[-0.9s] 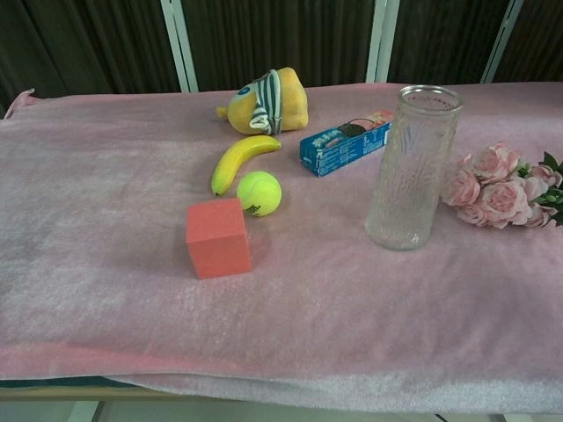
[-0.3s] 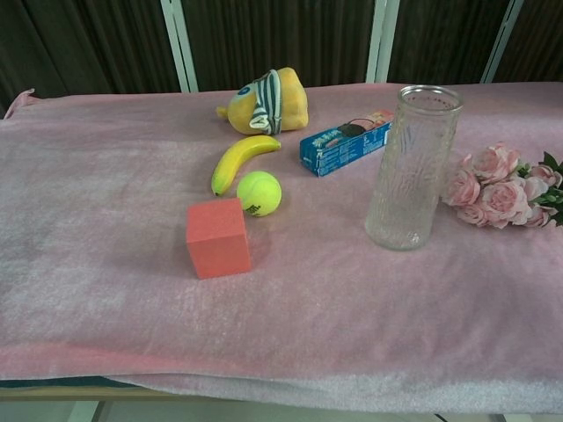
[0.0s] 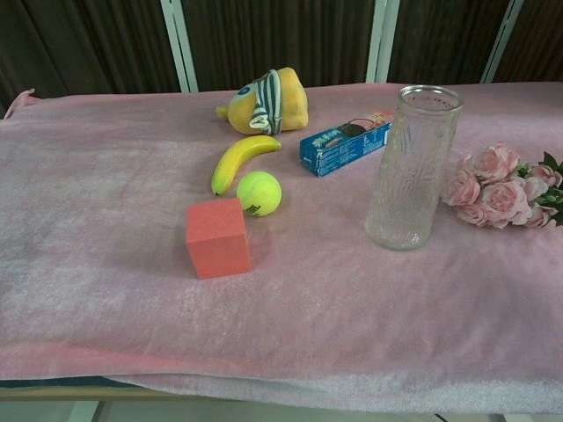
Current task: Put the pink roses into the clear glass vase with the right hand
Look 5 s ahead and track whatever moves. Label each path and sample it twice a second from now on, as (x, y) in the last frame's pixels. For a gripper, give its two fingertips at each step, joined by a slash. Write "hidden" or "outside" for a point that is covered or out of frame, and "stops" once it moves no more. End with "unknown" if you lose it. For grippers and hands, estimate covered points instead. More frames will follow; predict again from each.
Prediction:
pink rose bouquet: (523, 190) (523, 190) (521, 188) (542, 180) (556, 92) hidden (505, 13) (461, 13) (430, 22) (425, 63) (428, 84)
right black robot gripper: outside (517, 129)/(543, 132) (488, 145)/(515, 204) (523, 137)/(532, 192) outside outside outside outside outside (422, 4)/(413, 0) (418, 31)/(409, 19)

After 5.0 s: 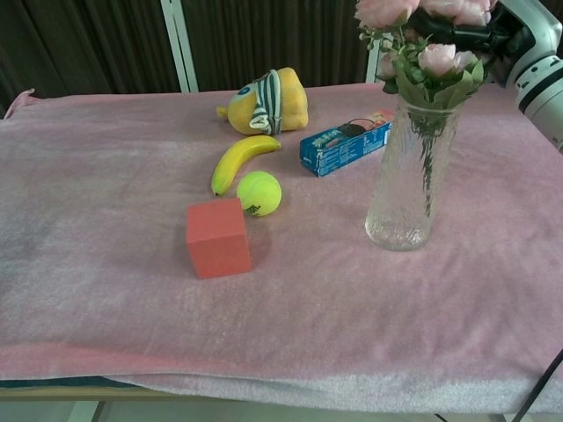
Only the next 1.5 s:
right black robot gripper: (418, 31)/(409, 19) (462, 36)/(437, 46) (533, 111)/(532, 33) outside

